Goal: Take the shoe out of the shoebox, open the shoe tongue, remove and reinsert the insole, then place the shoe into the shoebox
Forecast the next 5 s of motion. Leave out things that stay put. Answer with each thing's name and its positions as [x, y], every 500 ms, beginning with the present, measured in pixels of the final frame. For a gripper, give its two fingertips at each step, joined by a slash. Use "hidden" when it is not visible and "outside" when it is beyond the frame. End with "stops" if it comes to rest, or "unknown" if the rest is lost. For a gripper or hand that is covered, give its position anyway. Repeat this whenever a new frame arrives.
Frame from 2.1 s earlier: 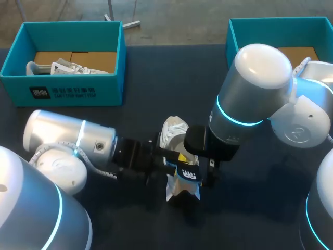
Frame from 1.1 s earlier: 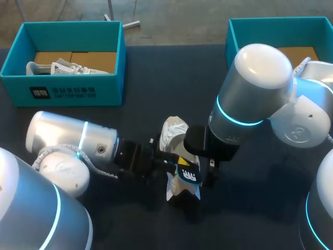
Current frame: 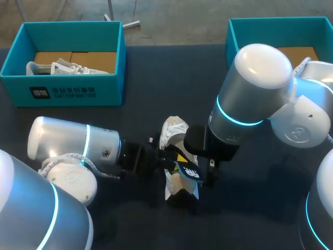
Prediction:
robot's left gripper: [186, 162]/[185, 164] [188, 160]/[187, 166] [190, 161]/[188, 168] [191, 162]/[189, 169] [193, 165]/[192, 167] [191, 166]/[190, 168] [189, 165]/[188, 166] [190, 164]/[189, 168] [187, 163]/[186, 167] [188, 164]/[187, 166] [187, 163]/[186, 164]

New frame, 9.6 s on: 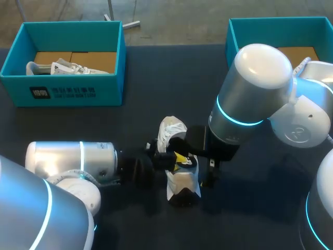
robot's left gripper: [186, 160]/[185, 162] [189, 159]/[188, 163] [185, 166]/[184, 168] [187, 161]/[187, 163] [189, 160]/[187, 166] [186, 167]/[186, 169] [187, 162]/[186, 164] [188, 158]/[185, 168] [181, 158]/[177, 169] [174, 158]/[170, 169] [167, 156]/[162, 168]

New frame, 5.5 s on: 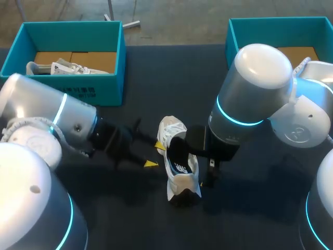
robot's left gripper: [164, 150]/[157, 162] [168, 147]/[160, 158] [172, 147]/[165, 154] [170, 148]/[169, 149] [169, 143]/[161, 147] [170, 142]/[162, 143] [168, 145]/[168, 145] [174, 146]/[173, 146] [172, 157]/[171, 157] [172, 165]/[172, 165] [175, 168]/[174, 168]
robot's right gripper: [205, 185]/[207, 158] [218, 186]/[218, 159] [241, 185]/[238, 158] [245, 186]/[243, 159] [245, 186]/[243, 159] [262, 187]/[255, 160] [269, 187]/[261, 160] stops

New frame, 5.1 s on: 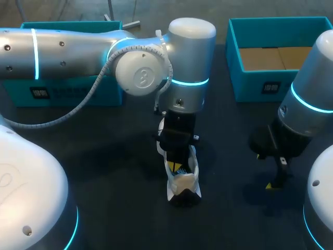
robot's left gripper: [175, 169]/[174, 169] [177, 175]/[177, 175] [180, 169]/[180, 169] [178, 178]/[177, 178] [177, 182]/[177, 182] [176, 173]/[176, 173] [177, 176]/[177, 176] [183, 173]/[183, 173] [180, 168]/[179, 168] [181, 169]/[180, 169] [175, 176]/[175, 176]

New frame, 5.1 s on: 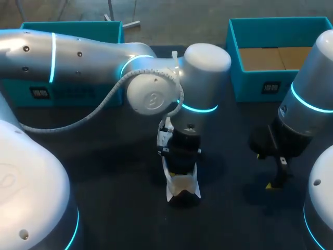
robot's left gripper: [175, 178]/[174, 178] [178, 181]/[178, 181] [179, 189]/[179, 189] [179, 185]/[178, 185] [177, 171]/[177, 171] [179, 164]/[178, 164] [178, 163]/[177, 163] [182, 163]/[168, 162] [187, 162]/[159, 161] [187, 156]/[158, 157] [186, 149]/[157, 151]

